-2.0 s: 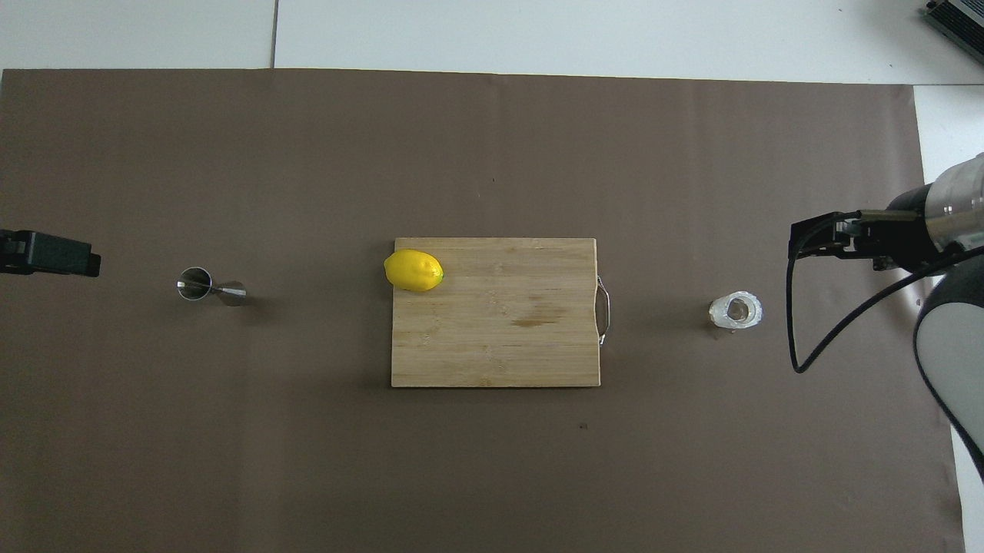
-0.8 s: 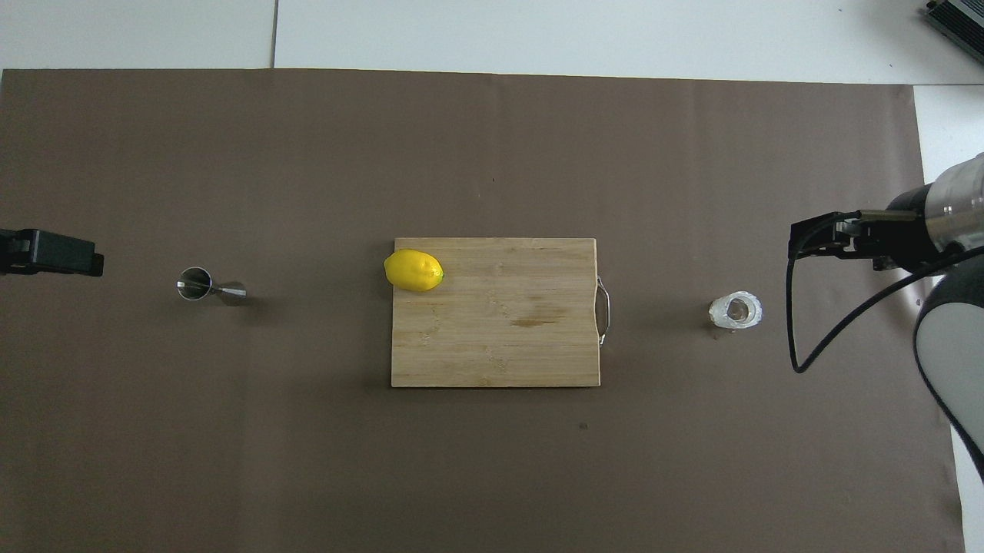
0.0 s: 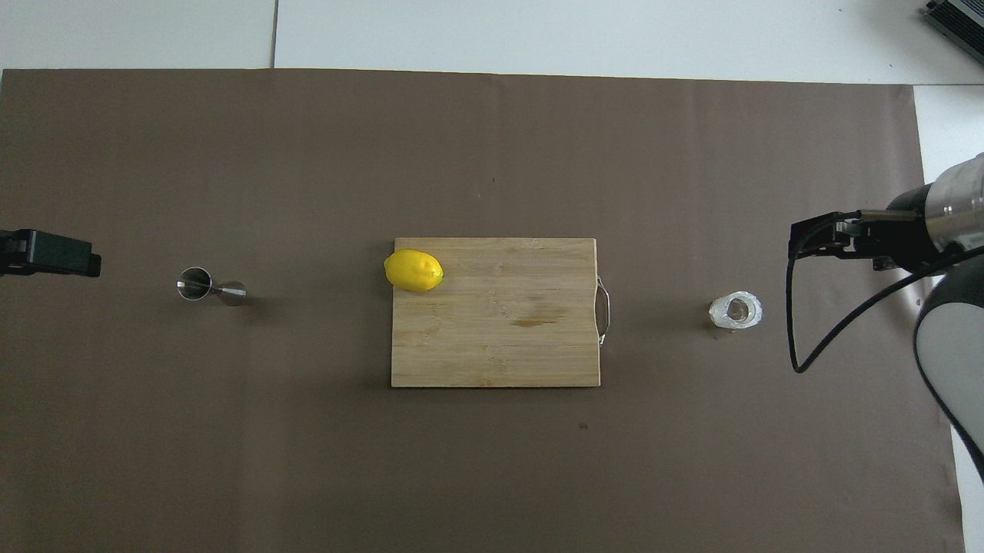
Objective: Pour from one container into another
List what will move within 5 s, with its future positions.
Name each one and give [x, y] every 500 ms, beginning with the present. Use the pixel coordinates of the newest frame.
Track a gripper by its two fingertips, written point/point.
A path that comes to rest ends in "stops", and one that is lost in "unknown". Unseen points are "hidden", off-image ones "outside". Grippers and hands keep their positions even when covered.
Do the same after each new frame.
robot's left gripper: [87, 266]/outside [96, 286]/[8, 286] [72, 315]/[1, 336] [127, 302]/[87, 362] [160, 293]/[133, 355] [158, 271]/[143, 334] [154, 252]/[150, 314] [183, 255]/[180, 315] [201, 256]/[198, 314] [201, 250]/[198, 307] [203, 248]/[202, 307]

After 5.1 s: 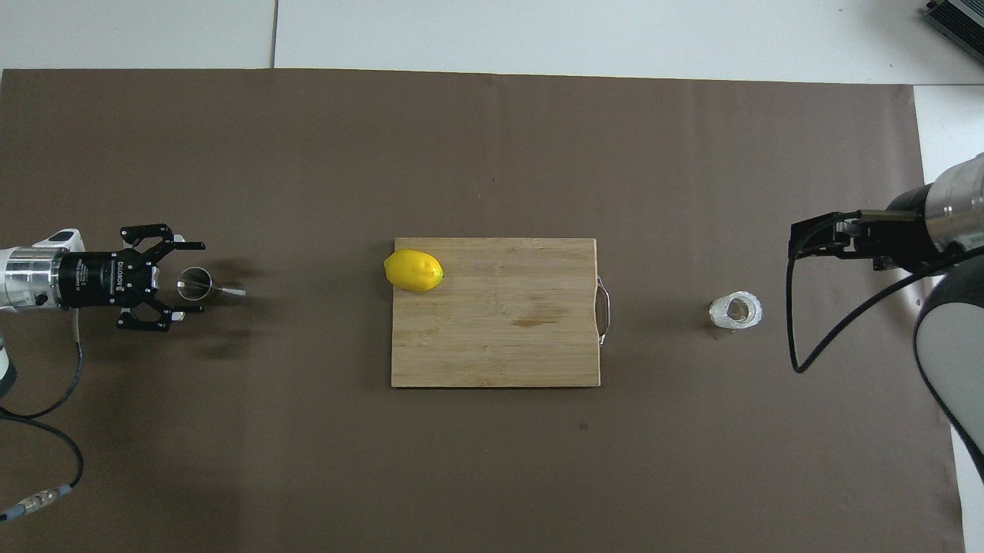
steel jigger: [209, 286] [209, 286] [209, 286] [209, 286] [209, 286] [209, 286] [222, 283] [303, 283] [391, 261] [475, 259] [507, 267]
robot's left gripper: [203, 249]/[202, 307] [206, 253]/[206, 307] [210, 257]/[209, 305] [208, 262]/[207, 303] [211, 268]/[210, 298] [211, 269]/[211, 298] [235, 263]/[233, 295] [311, 269]/[306, 302] [398, 239]/[397, 272] [488, 239]/[493, 270] [511, 248]/[521, 278]

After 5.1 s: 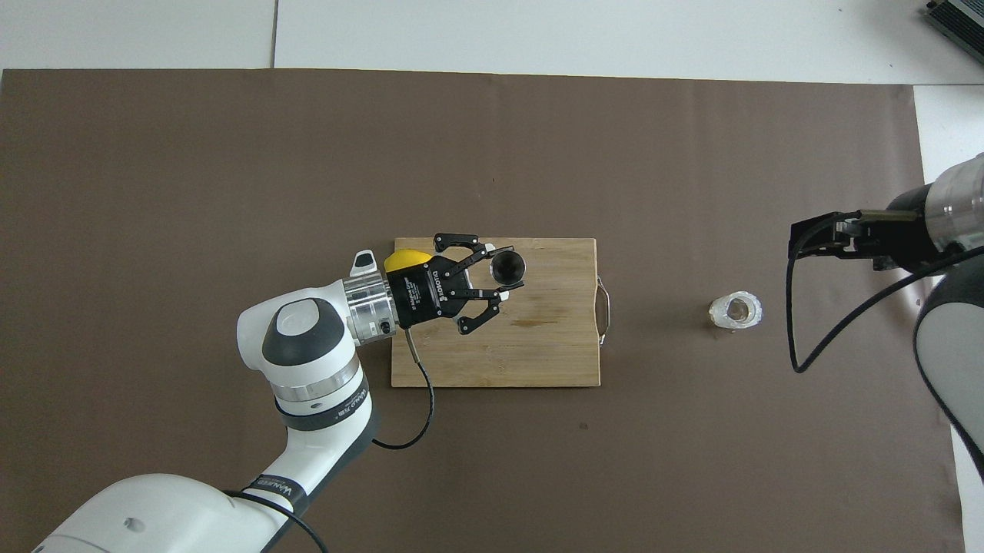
robot's left gripper: [511, 248]/[521, 278] [512, 261]/[523, 290] [514, 265]/[526, 295] [498, 251]/[519, 307] [476, 244]/[489, 303] [412, 269]/[406, 330] [351, 286]/[327, 344] [299, 270]/[260, 318] [256, 248]/[199, 278] [201, 254]/[129, 260] [183, 271]/[108, 266]
robot's right gripper: [875, 259]/[794, 250] [875, 259]/[794, 250] [875, 259]/[794, 250] [875, 259]/[794, 250] [875, 259]/[794, 250] [875, 266]/[794, 259] [858, 264]/[783, 277] [847, 255]/[799, 301] [819, 276]/[803, 330] [789, 281]/[789, 337] [762, 290]/[768, 344]

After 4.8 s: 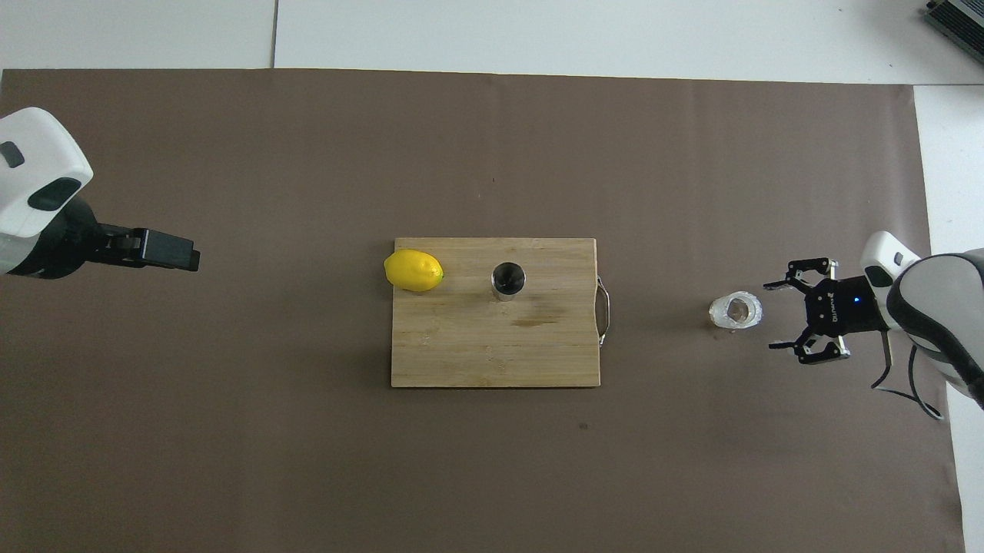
small clear glass: [735, 310] [735, 310] [735, 310] [735, 310] [735, 310] [735, 313] [730, 305] [702, 284] [631, 273] [553, 266] [543, 266]
robot's left gripper: [187, 260]/[113, 255] [160, 276]/[80, 269] [134, 273]/[53, 270] [153, 279]/[74, 276] [138, 295]/[54, 292] [138, 300]/[55, 297] [137, 298]/[53, 296] [134, 268]/[50, 266] stops
robot's right gripper: [771, 286]/[777, 341] [751, 295]/[758, 347] [739, 290]/[746, 342] [732, 291]/[740, 343] [722, 291]/[730, 339] [719, 301]/[724, 329] [713, 284]/[716, 314] [666, 264]/[666, 296] [600, 256]/[596, 289] [565, 253]/[557, 286] [555, 246]/[548, 279]

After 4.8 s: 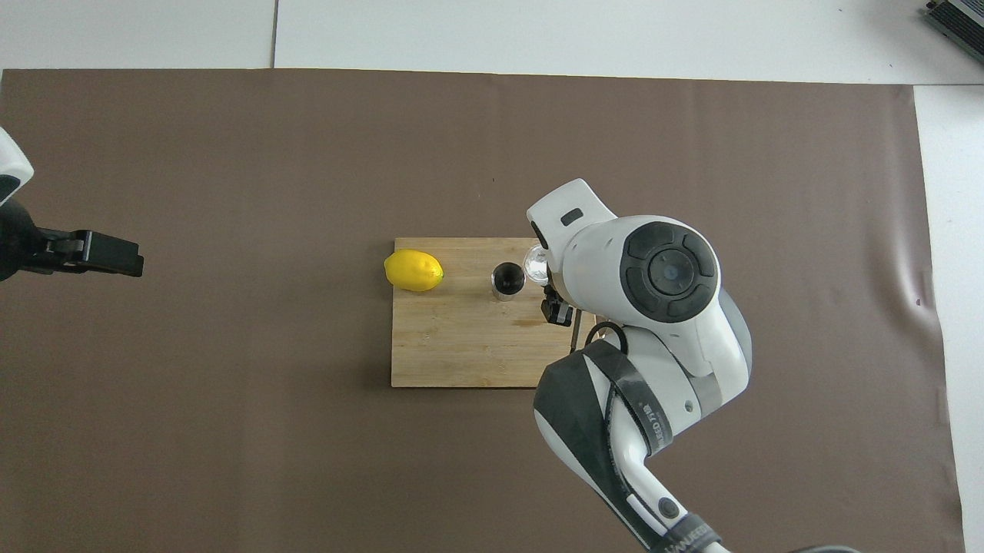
robot's right gripper: [557, 250]/[549, 284] [546, 249]/[541, 283] [546, 246]/[544, 280] [545, 241]/[545, 274] [539, 235]/[541, 268] [533, 237]/[537, 269] [533, 239]/[538, 271] [537, 241]/[543, 272] [538, 241]/[544, 273] [536, 248]/[538, 281] [541, 253]/[538, 286]

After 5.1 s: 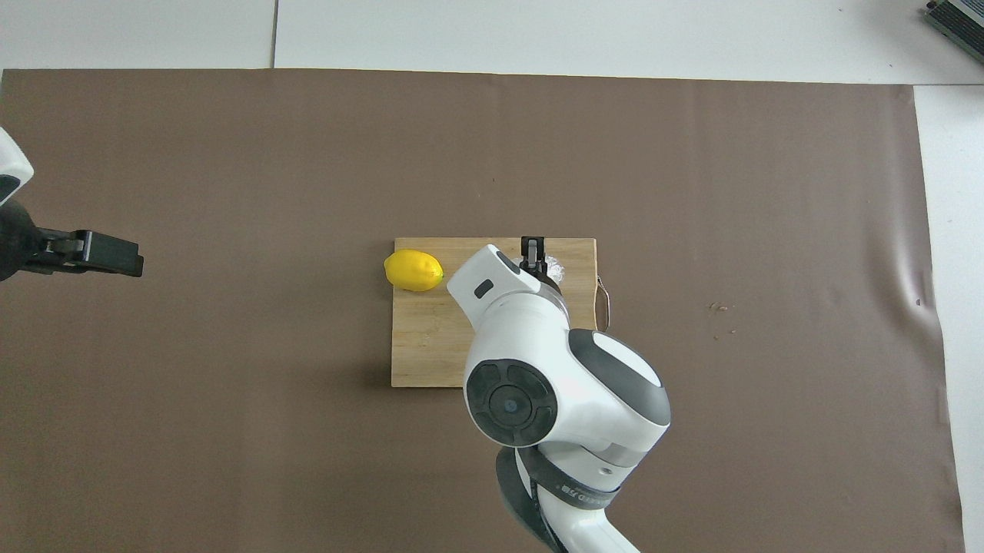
small clear glass: [538, 270] hidden [595, 247] [668, 245] [753, 274] [772, 295] [765, 311] stops
robot's right gripper: [544, 252]/[540, 284] [562, 241]/[558, 275] [598, 227]/[594, 261] [669, 225]/[666, 257] [734, 252]/[732, 283] [756, 284]/[755, 313] [750, 297]/[749, 325] [763, 277]/[759, 330] [797, 269]/[787, 325] [850, 245]/[821, 299] [877, 238]/[812, 266]

